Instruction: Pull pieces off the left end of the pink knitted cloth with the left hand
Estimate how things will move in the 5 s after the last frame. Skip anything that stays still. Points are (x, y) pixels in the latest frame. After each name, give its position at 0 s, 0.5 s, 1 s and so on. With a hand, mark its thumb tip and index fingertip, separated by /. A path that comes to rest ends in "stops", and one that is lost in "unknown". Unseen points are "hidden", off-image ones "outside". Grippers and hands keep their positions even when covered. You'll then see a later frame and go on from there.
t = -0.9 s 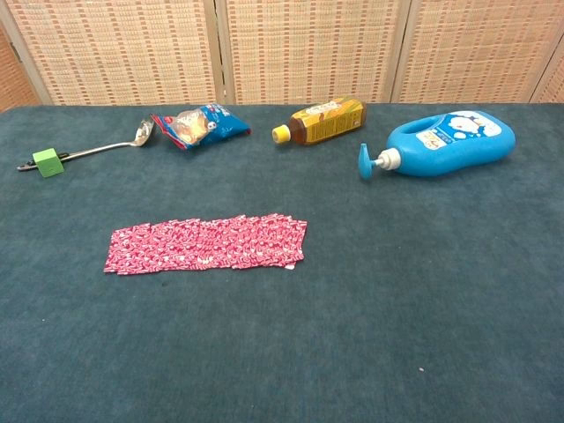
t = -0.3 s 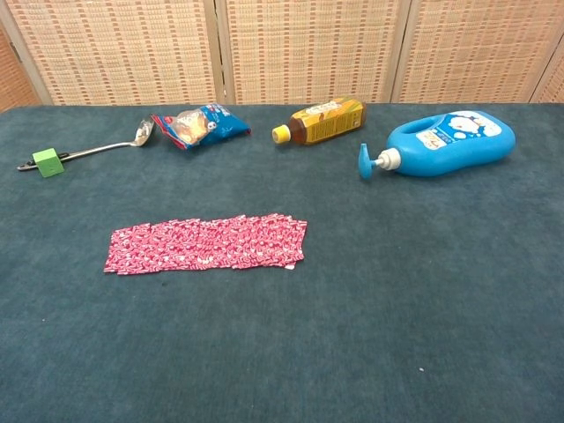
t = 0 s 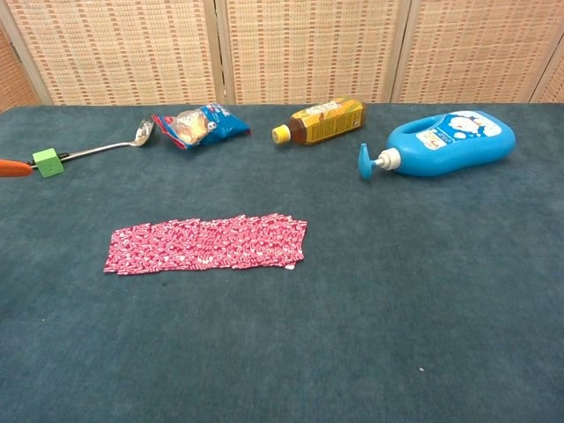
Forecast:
pink patterned playing card: (128, 249) (128, 249) (128, 249) (128, 249) (128, 249) (125, 249) (97, 246) (42, 248) (26, 249) (26, 249) hidden
left robot hand: (0, 201)/(32, 169) (62, 234)/(119, 210) (106, 252)/(172, 232) (108, 255)/(168, 237) (100, 256)/(156, 241) (93, 254)/(145, 244) (70, 246)/(115, 242) (21, 239)/(63, 242) (19, 234)/(67, 231) (71, 249)/(131, 234) (86, 263)/(141, 254)

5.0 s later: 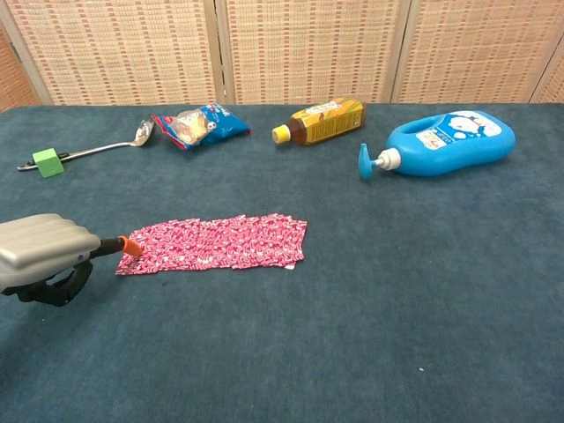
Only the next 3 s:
pink patterned playing card: (143, 250) (130, 245) (127, 241) (127, 241) (127, 228) (109, 209) (91, 201)
left robot hand: (86, 263)/(141, 254) (77, 257)/(129, 248) (62, 229)/(108, 220) (70, 244)/(121, 236) (74, 240)/(121, 232) (61, 226)/(101, 218) (51, 214)/(88, 207)

